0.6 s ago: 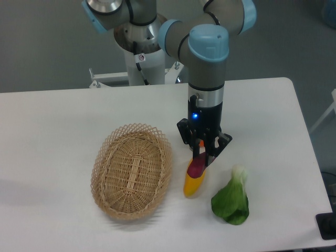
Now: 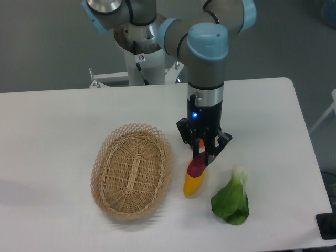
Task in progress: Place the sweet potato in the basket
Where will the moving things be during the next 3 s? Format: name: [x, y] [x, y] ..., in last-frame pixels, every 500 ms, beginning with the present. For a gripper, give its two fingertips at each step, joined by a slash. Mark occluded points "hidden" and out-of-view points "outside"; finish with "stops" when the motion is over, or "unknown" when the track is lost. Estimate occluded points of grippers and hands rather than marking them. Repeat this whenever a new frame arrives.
purple sweet potato: [197, 165] [173, 164] [143, 162] [135, 166] [142, 176] [149, 182] [149, 182]
gripper: [206, 163]/[199, 160] [183, 162]/[176, 159] [152, 158]/[145, 155] [141, 162]/[136, 157] [147, 167]/[127, 152] [154, 170]/[130, 157] [211, 150]/[184, 136]

